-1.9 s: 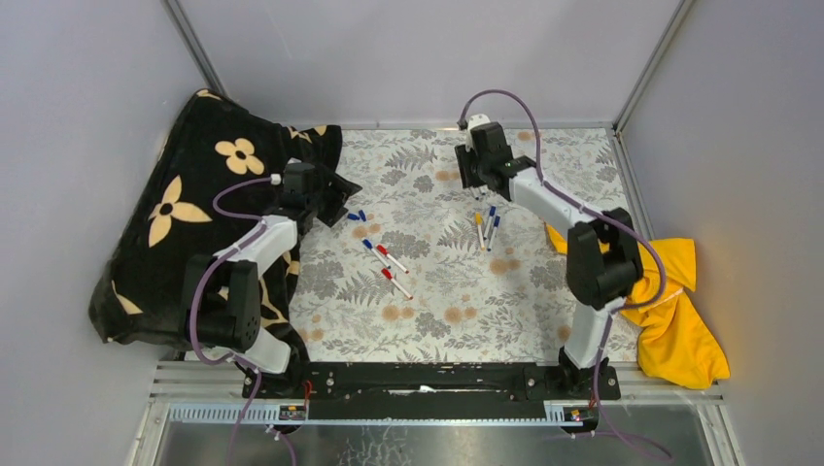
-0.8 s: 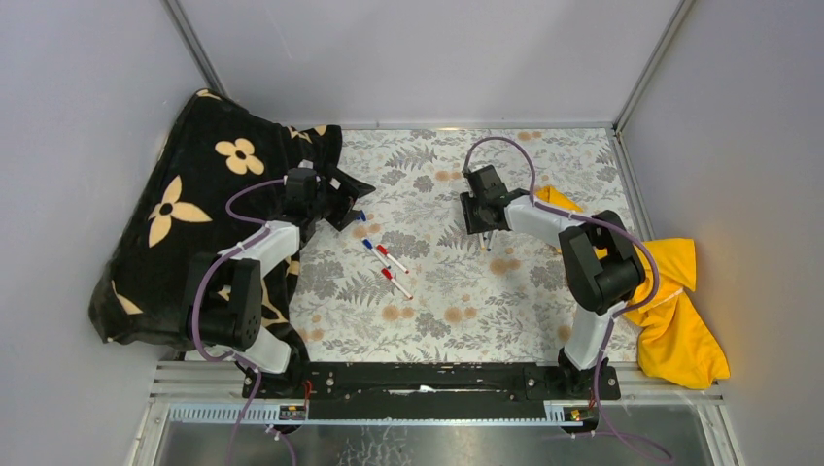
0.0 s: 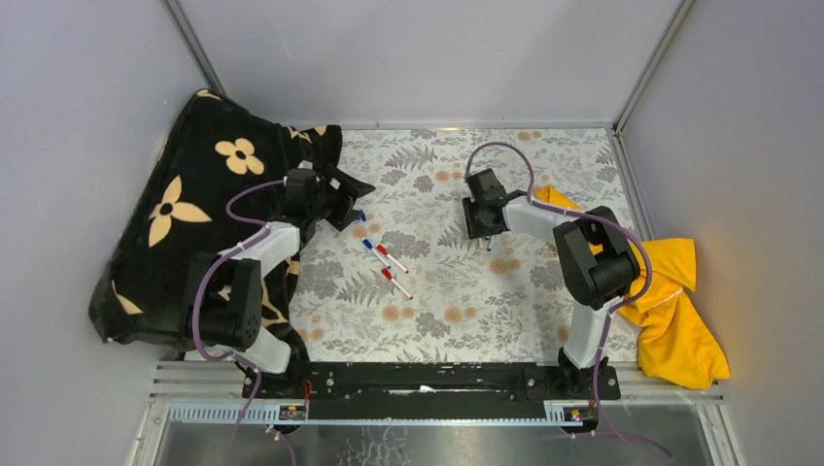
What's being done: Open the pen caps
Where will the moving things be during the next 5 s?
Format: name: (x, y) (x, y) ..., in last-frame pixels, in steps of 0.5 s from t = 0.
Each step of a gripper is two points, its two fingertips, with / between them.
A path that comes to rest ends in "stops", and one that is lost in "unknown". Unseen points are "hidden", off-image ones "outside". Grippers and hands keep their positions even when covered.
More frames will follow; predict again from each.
white pen body (yellow pen): (480, 233) (480, 233) (454, 234) (432, 230) (420, 227) stops
yellow pen cap: hidden hidden (449, 220) (424, 214) (411, 210) stops
robot's left gripper: (360, 210)/(373, 187) (361, 210)/(373, 187) (379, 208)/(392, 187) (402, 213)/(416, 195) (408, 213)/(420, 199) (411, 209)/(417, 201) (412, 207)/(416, 203) stops
robot's right gripper: (472, 234)/(482, 233) (477, 234)/(477, 234) (457, 236)/(457, 236) (428, 233)/(428, 233) (415, 220)/(415, 220) (415, 222)/(415, 222) (415, 222)/(415, 222) (414, 222)/(415, 222) (412, 225)/(417, 223) (410, 222)/(412, 222) (409, 221)/(409, 221)

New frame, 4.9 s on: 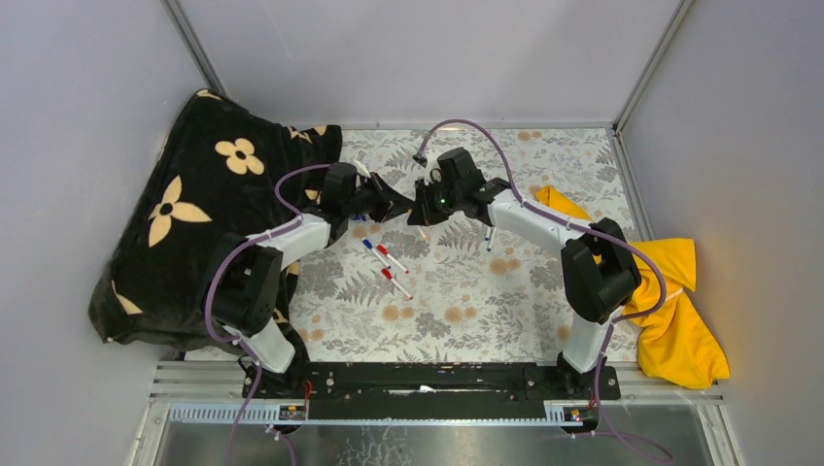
white pen body (yellow pen): (418, 225) (412, 224) (427, 243) hidden hidden hidden (465, 193) stops
yellow pen cap: (409, 210) (400, 210) (375, 184) (357, 198) (351, 199) (350, 200) hidden hidden hidden hidden hidden
robot's left gripper: (412, 202)/(413, 202) (402, 202)/(402, 202) (366, 172)/(367, 172) (356, 198)/(358, 196) (348, 212)/(355, 205) (347, 210)/(354, 203) (353, 203)/(360, 196) (356, 203)/(363, 196) (361, 206)/(378, 188) stops
robot's right gripper: (410, 222)/(410, 222) (404, 221)/(404, 221) (420, 247)/(420, 247) (431, 210)/(431, 210) (449, 197)/(449, 197) (457, 195)/(457, 195) (462, 189)/(469, 186) (467, 187)/(475, 184) (479, 202)/(487, 201) (480, 219)/(489, 218) (481, 220)/(490, 220)

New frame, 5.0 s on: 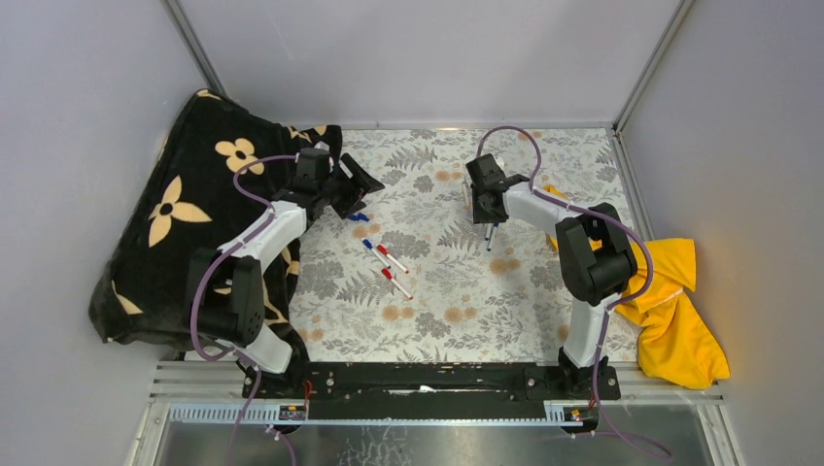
white pen body (blue pen): (489, 225) (489, 225) (489, 225) (489, 225) (483, 226) (444, 228) (431, 225) (420, 222) (412, 220) stops
blue pen cap: hidden hidden hidden hidden hidden (434, 210) (422, 207) (411, 204) (403, 202) stops
robot's left gripper: (365, 203)/(382, 186) (365, 203)/(382, 185) (365, 202)/(382, 185) (365, 202)/(382, 185) (369, 202)/(386, 184) (388, 207)/(405, 191) (397, 209)/(415, 194) (400, 202)/(410, 193) stops
robot's right gripper: (481, 220)/(490, 220) (482, 220)/(491, 220) (484, 224)/(493, 224) (486, 224)/(486, 224) (480, 233)/(480, 233) (441, 226)/(441, 226) (413, 214)/(413, 214) (410, 217)/(410, 217) (409, 217)/(409, 217) (408, 217)/(410, 216) (403, 215)/(407, 213)

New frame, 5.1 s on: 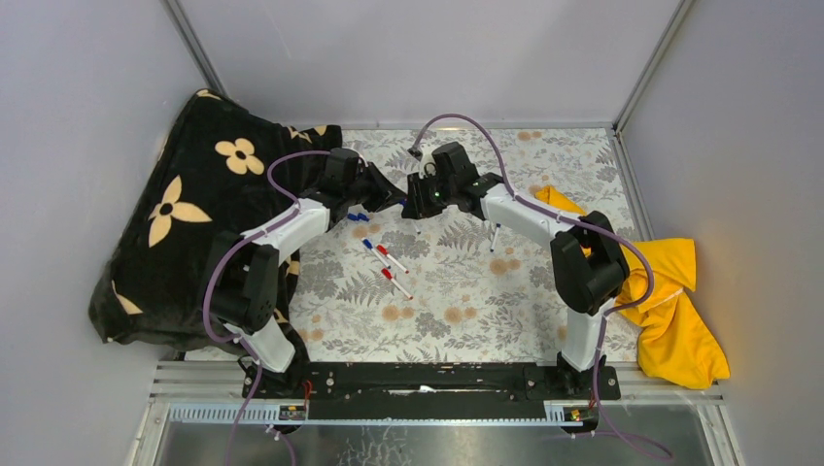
white pen body (blue pen): (412, 220) (414, 222) (420, 227) (427, 228) (439, 211) (460, 198) stops
blue pen cap: (403, 202) (399, 198) (383, 180) (369, 170) (366, 192) (367, 209) stops
robot's left gripper: (403, 197)/(405, 195) (403, 196)/(404, 194) (397, 191)/(398, 189) (366, 159)/(368, 157) (359, 193)/(361, 191) (352, 206)/(360, 200) (351, 206)/(359, 199) (350, 199)/(359, 191) (352, 196)/(363, 186) (371, 198)/(392, 183) (380, 197)/(402, 183)
robot's right gripper: (402, 215)/(406, 214) (404, 213)/(404, 213) (403, 210)/(403, 210) (416, 232)/(416, 232) (432, 204)/(432, 204) (455, 193)/(455, 193) (459, 195)/(460, 195) (455, 192)/(463, 189) (461, 180)/(470, 177) (481, 211)/(495, 210) (487, 234)/(502, 235)

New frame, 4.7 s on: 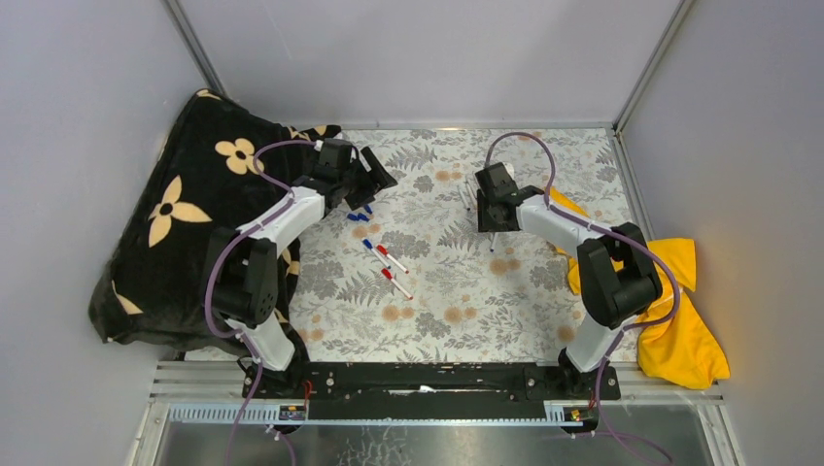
white pen body (blue pen): (494, 237) (494, 237) (493, 237) (486, 235) (455, 226) (423, 214) (417, 216) stops
blue pen cap: hidden hidden hidden hidden (450, 210) (416, 196) (411, 198) stops
robot's left gripper: (374, 197)/(395, 182) (381, 198)/(402, 183) (381, 198)/(402, 183) (384, 199)/(405, 184) (400, 202)/(421, 187) (405, 202)/(425, 188) (409, 197)/(417, 191) (411, 195)/(413, 193) (409, 192)/(411, 191) stops
robot's right gripper: (486, 227)/(500, 226) (487, 238)/(502, 239) (489, 238)/(499, 239) (491, 237)/(491, 237) (453, 228)/(453, 228) (419, 214)/(419, 214) (416, 216)/(416, 216) (416, 215)/(416, 215) (411, 211)/(414, 210) (407, 207)/(410, 206) (409, 205)/(409, 205)

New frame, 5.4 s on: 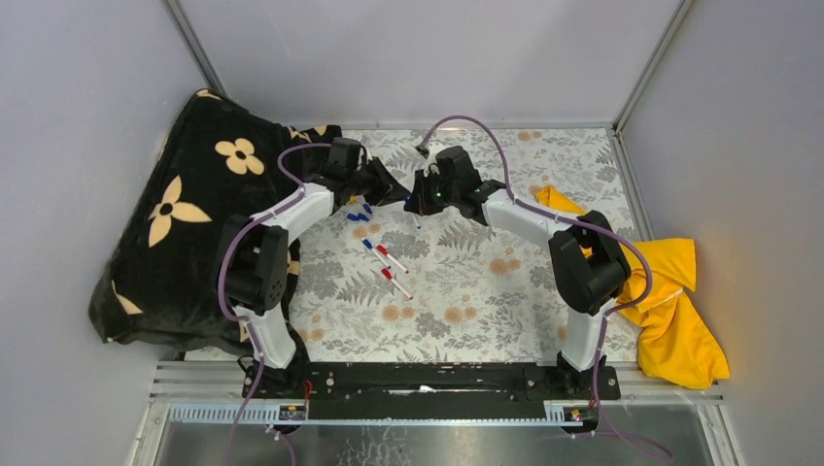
white pen body (blue pen): (415, 215) (418, 214) (433, 227) (442, 232) (444, 212) (453, 209) (459, 209) (462, 209) hidden (462, 209) (462, 209)
blue pen cap: (408, 197) (404, 194) (376, 182) (336, 184) (351, 199) (362, 215) stops
robot's left gripper: (401, 193)/(403, 191) (399, 191)/(401, 189) (382, 184)/(384, 182) (342, 177)/(343, 175) (339, 196)/(343, 191) (340, 202)/(347, 194) (340, 198)/(347, 190) (342, 189)/(351, 179) (342, 215)/(358, 196) (340, 219)/(355, 200) (334, 216)/(348, 196)
robot's right gripper: (408, 209)/(408, 209) (409, 207)/(409, 207) (417, 220)/(417, 220) (432, 237)/(432, 237) (438, 209)/(438, 209) (451, 208)/(451, 208) (453, 202)/(460, 199) (455, 193)/(464, 189) (423, 211)/(433, 205) (401, 245)/(410, 237) (390, 258)/(400, 251)

